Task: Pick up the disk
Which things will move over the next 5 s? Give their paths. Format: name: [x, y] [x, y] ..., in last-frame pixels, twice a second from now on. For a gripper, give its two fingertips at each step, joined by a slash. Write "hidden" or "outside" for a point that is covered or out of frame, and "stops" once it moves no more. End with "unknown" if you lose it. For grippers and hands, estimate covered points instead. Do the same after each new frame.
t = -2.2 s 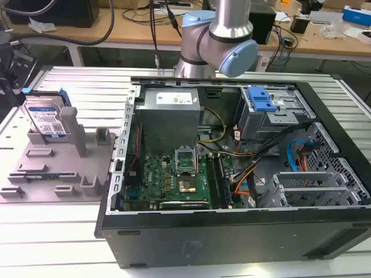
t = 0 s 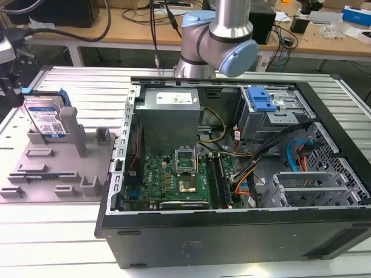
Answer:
gripper: [19, 109]/[18, 109] [18, 109]/[18, 109] [20, 109]/[15, 110] [28, 104]/[5, 114] [27, 103]/[4, 115] [26, 103]/[4, 116] [24, 103]/[5, 117] [22, 103]/[6, 118] [22, 103]/[8, 118] stops

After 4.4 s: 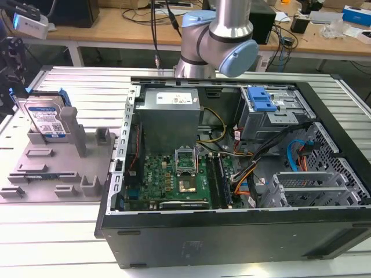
gripper: [22, 103]/[10, 118] [23, 103]/[10, 118] [23, 103]/[11, 118] [27, 99]/[15, 114] [32, 92]/[21, 106] [37, 85]/[27, 98] [40, 80]/[31, 93] [39, 81]/[30, 92] [38, 81]/[29, 93] [31, 81]/[22, 93] [28, 82]/[20, 94]

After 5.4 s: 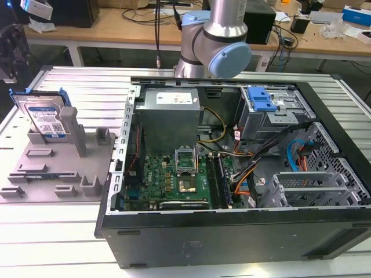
gripper: [26, 84]/[20, 96] [27, 86]/[21, 98] [27, 87]/[21, 99] [27, 88]/[20, 100] [28, 90]/[21, 102] [29, 92]/[22, 104] [29, 93]/[22, 105] [30, 94]/[23, 106] [31, 95]/[24, 108] [30, 99]/[26, 107] [31, 100]/[26, 108]

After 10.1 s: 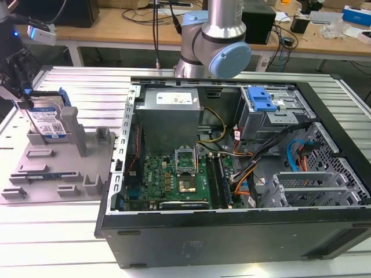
hard disk in blue caddy: [46, 117] [46, 116] [45, 114] [43, 108] [41, 103] [39, 98] [35, 88] [31, 80] [28, 72] [25, 60] [22, 47]
gripper: [31, 105]/[27, 113] [31, 105]/[27, 113] [30, 102]/[26, 110] [28, 98]/[23, 106] [24, 91]/[20, 99] [21, 84]/[16, 92] [15, 73]/[10, 81] [11, 63]/[5, 71] [5, 52]/outside outside outside

